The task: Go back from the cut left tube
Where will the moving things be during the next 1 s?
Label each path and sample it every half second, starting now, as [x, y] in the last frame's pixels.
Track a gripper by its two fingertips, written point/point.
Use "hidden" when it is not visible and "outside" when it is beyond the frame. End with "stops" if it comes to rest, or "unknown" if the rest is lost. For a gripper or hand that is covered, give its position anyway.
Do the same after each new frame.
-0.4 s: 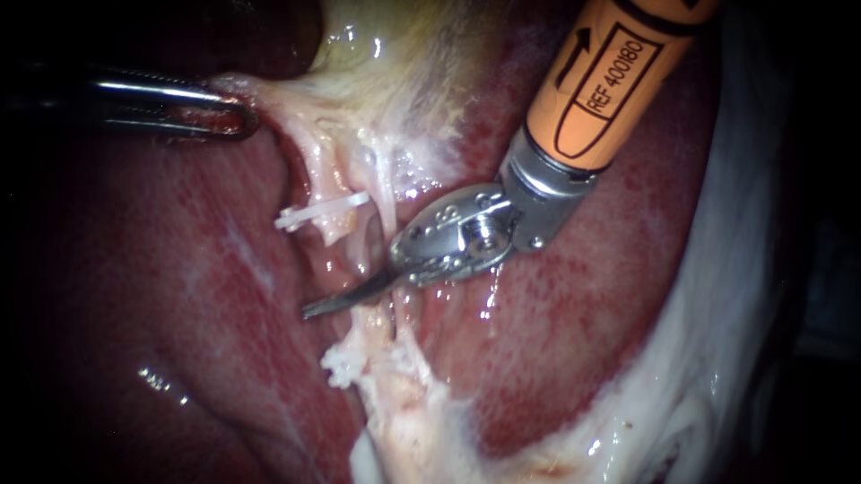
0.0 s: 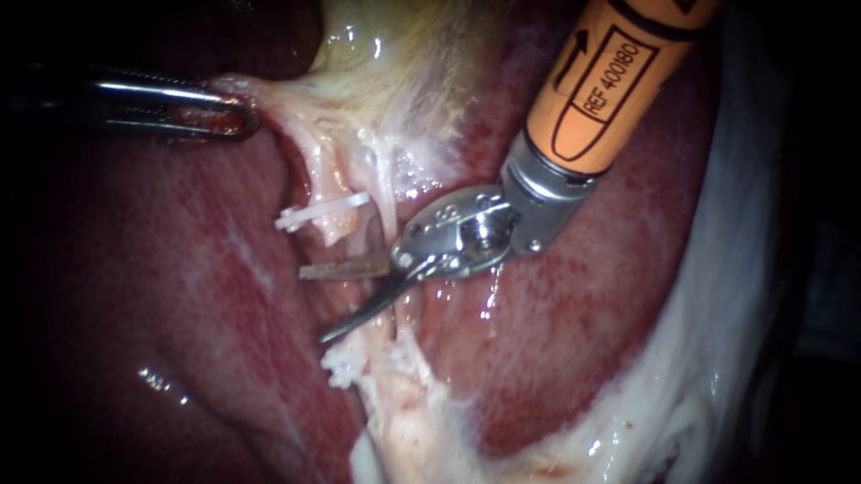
right gripper (scissors): [299, 273]/[320, 342] [394, 273]/[405, 350] [542, 222]/[545, 305]

